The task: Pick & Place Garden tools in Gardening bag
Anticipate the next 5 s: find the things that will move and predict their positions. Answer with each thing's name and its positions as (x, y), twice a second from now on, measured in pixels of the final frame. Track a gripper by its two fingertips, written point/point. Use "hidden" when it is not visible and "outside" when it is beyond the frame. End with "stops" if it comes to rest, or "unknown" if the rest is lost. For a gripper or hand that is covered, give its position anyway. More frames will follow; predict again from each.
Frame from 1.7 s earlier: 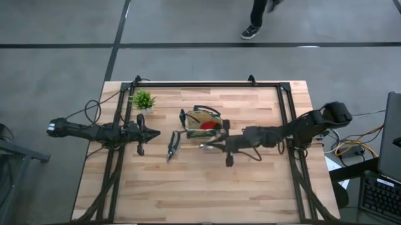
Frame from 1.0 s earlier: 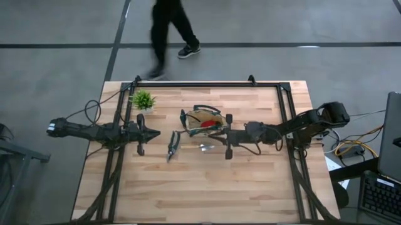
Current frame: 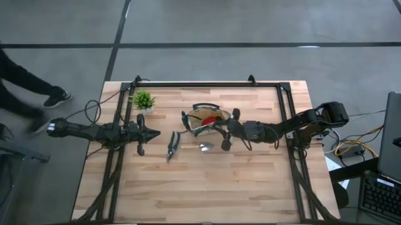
wooden-handled trowel: (198, 147) (198, 147) (198, 147) (198, 147) (198, 147) (198, 147) (198, 147) (198, 147) (198, 147) (200, 152) (211, 169)
robot's left gripper: (160, 132)/(160, 134) (160, 132)/(160, 134) (160, 132)/(160, 134) (160, 132)/(160, 134) (160, 132)/(160, 133) (158, 124)/(158, 125) (175, 132)/(177, 140) (190, 139)/(193, 147) (191, 145)/(194, 152) (195, 153)/(196, 155) (206, 169)/(205, 172)
robot's right gripper: (212, 126)/(214, 122) (217, 126)/(220, 123) (223, 132)/(224, 129) (221, 159)/(221, 156) (221, 159)/(220, 157) (220, 158)/(220, 158) (220, 158)/(220, 157) (220, 158)/(220, 157) (220, 158)/(220, 157) (221, 160)/(221, 160) (229, 169)/(229, 169)

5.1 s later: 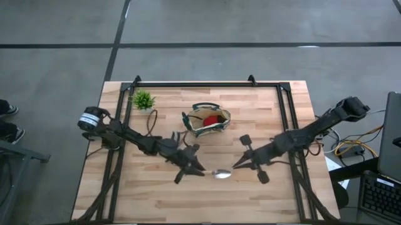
green gardening bag: (206, 120) (206, 120) (206, 120) (206, 120) (206, 120) (206, 120) (206, 120) (206, 120) (206, 117) (207, 113) (206, 111)
wooden-handled trowel: (213, 173) (214, 170) (214, 168) (216, 162) (217, 163) (218, 164) (210, 150) (203, 138) (202, 133) (201, 129) (201, 127)
robot's left gripper: (206, 171)/(205, 174) (207, 169)/(205, 172) (208, 167)/(206, 170) (210, 161)/(209, 164) (210, 160)/(209, 164) (210, 151)/(208, 158) (202, 147)/(199, 157) (200, 153)/(196, 163) stops
robot's right gripper: (232, 168)/(232, 168) (231, 170)/(229, 163) (228, 168)/(226, 158) (228, 168)/(226, 160) (226, 163)/(226, 162) (225, 162)/(225, 162) (213, 150)/(213, 150) (203, 138)/(203, 138) (203, 137)/(203, 136) (203, 133)/(203, 133) (201, 131)/(201, 130)

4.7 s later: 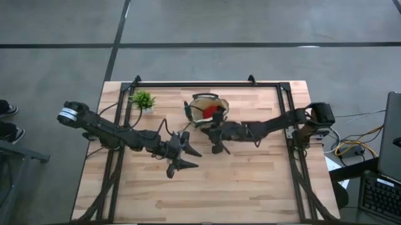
pruning shears: (173, 146) (173, 146) (173, 146) (173, 146) (173, 146) (172, 145) (172, 149) (176, 153) (182, 152) stops
robot's left gripper: (200, 154)/(196, 163) (200, 155)/(197, 165) (196, 146)/(197, 155) (181, 136)/(186, 142) (179, 134)/(184, 139) (180, 140)/(183, 142) (182, 153)/(184, 155) (190, 153)/(191, 155) (197, 149)/(198, 151) (197, 148)/(198, 151) (195, 151)/(196, 153)
robot's right gripper: (202, 130)/(202, 130) (201, 130)/(201, 126) (202, 131)/(203, 121) (210, 144)/(210, 133) (216, 149)/(215, 138) (217, 150)/(216, 139) (221, 156)/(220, 146) (220, 175)/(216, 166) (206, 179)/(202, 172) (199, 170)/(195, 166) (197, 175)/(195, 167)

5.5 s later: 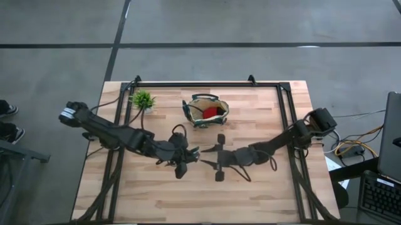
pruning shears: (184, 156) (186, 157) (186, 157) (206, 152) (221, 142) (225, 130) (229, 118) (232, 107) (230, 103) (226, 103) (227, 106)
robot's left gripper: (195, 155)/(196, 157) (198, 156)/(198, 158) (197, 156)/(198, 158) (197, 150)/(198, 154) (194, 142)/(197, 148) (194, 143)/(196, 150) (175, 137)/(176, 144) (160, 132)/(160, 139) (158, 132)/(158, 139) stops
robot's right gripper: (200, 160)/(200, 152) (197, 157)/(197, 151) (198, 155)/(198, 154) (209, 146)/(209, 145) (228, 129)/(228, 129) (238, 110)/(238, 110) (240, 101)/(240, 101) (238, 94)/(238, 94) (231, 89)/(231, 89) (228, 90)/(228, 90) (232, 92)/(232, 92)

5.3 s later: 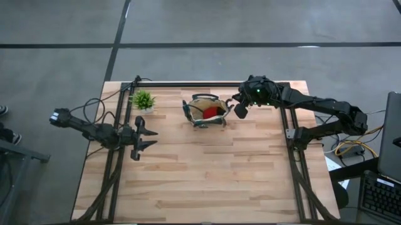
robot's right gripper: (232, 97)/(232, 97) (228, 103)/(228, 103) (234, 101)/(235, 99) (241, 117)/(241, 110) (249, 123)/(249, 116) (253, 123)/(254, 117) stops

